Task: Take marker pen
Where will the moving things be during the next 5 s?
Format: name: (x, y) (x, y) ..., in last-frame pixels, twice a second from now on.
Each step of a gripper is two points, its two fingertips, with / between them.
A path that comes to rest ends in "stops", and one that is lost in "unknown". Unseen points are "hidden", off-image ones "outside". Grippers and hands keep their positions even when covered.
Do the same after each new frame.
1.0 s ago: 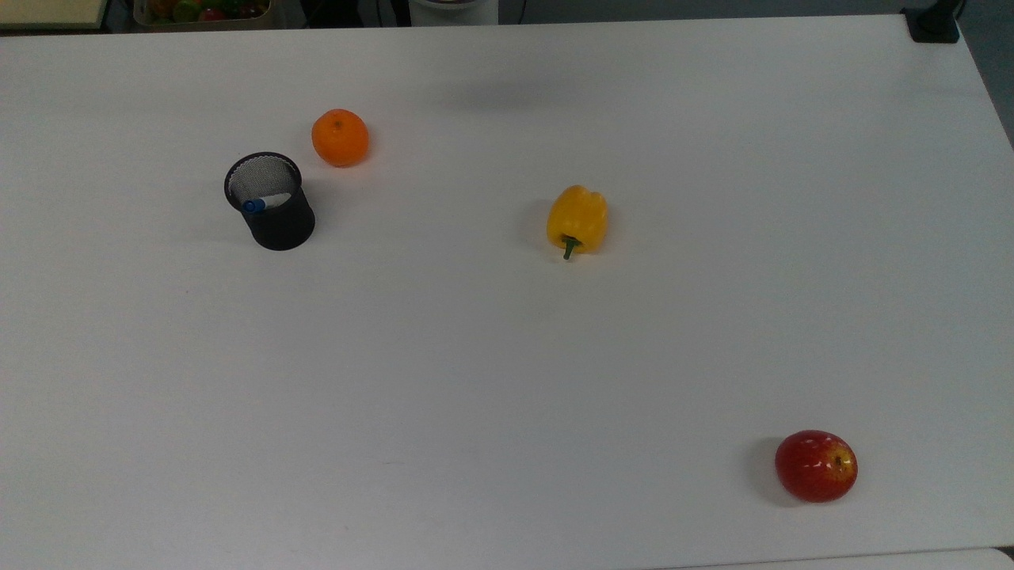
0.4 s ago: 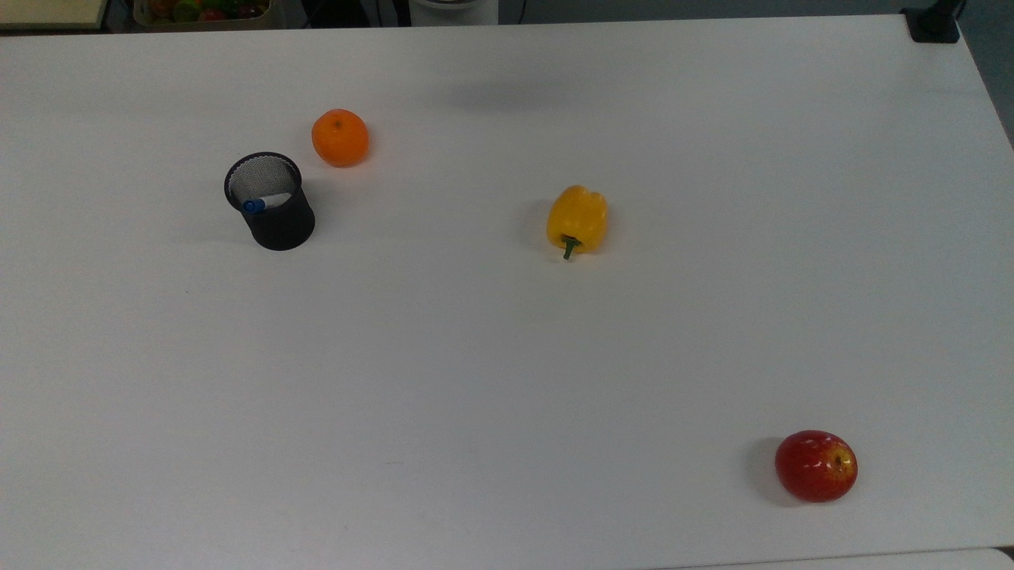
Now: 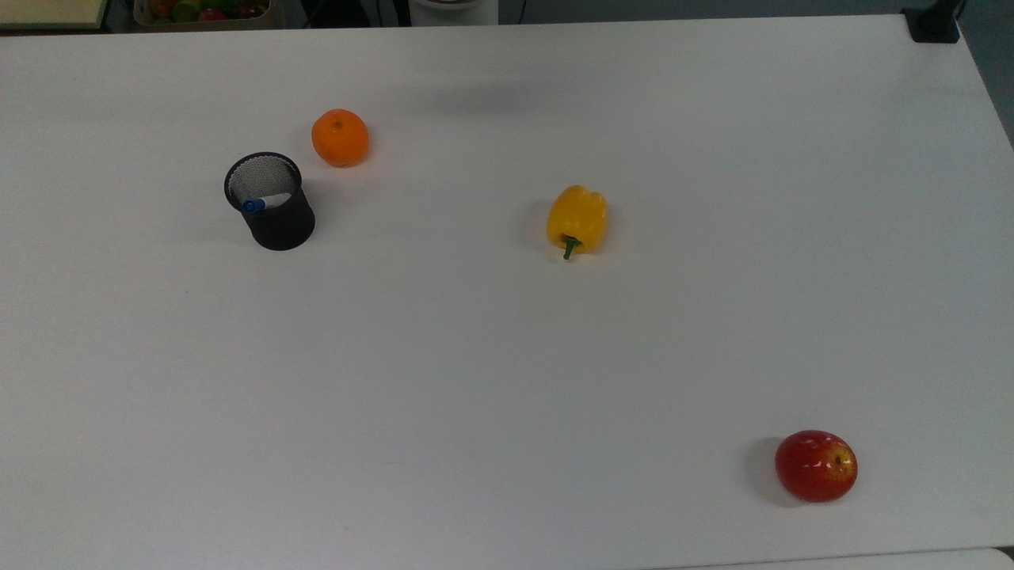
white marker with blue cap: (269, 203) (269, 203) (269, 203) (269, 203) (269, 202) (267, 202) (263, 201) (255, 196) (204, 150) (264, 130) (395, 127)
gripper: outside (232, 46)/(317, 56) (212, 123)/(294, 129) (210, 179)/(278, 185) (223, 197)/(266, 201) (235, 203)/(263, 205) (241, 204)/(257, 205) (232, 201)/(247, 202) (179, 135)/(197, 138) (231, 112)/(249, 115) (387, 119)/(404, 121)

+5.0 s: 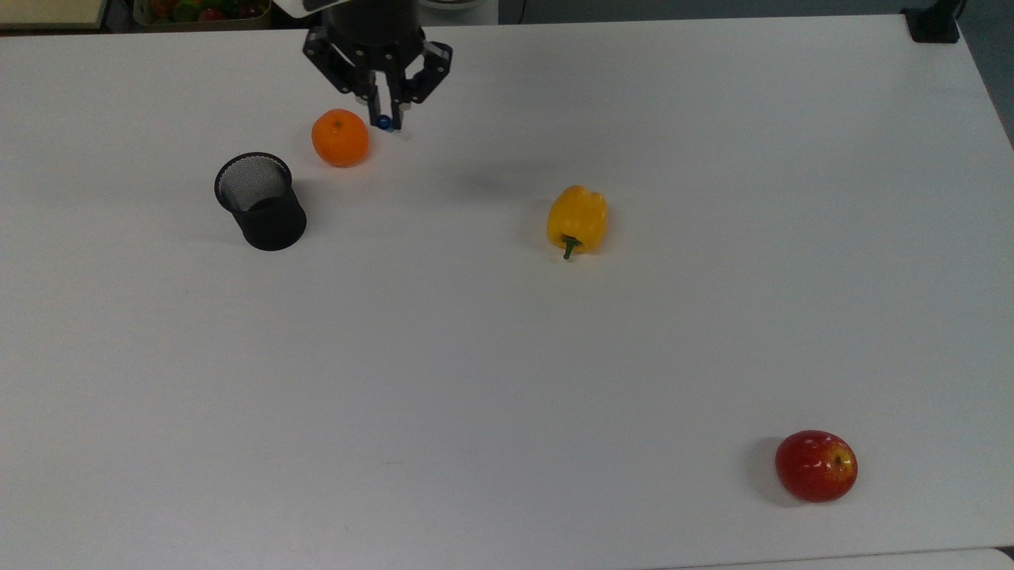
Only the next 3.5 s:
white marker with blue cap: (391, 127) (470, 136) (485, 182) (522, 211) (547, 215) stops
gripper: (381, 119)/(398, 121) (464, 129)/(481, 130) (480, 150)/(496, 151) (462, 148)/(515, 151) (437, 127)/(516, 132) (362, 51)/(449, 56) (339, 29)/(427, 34) (343, 29)/(431, 33)

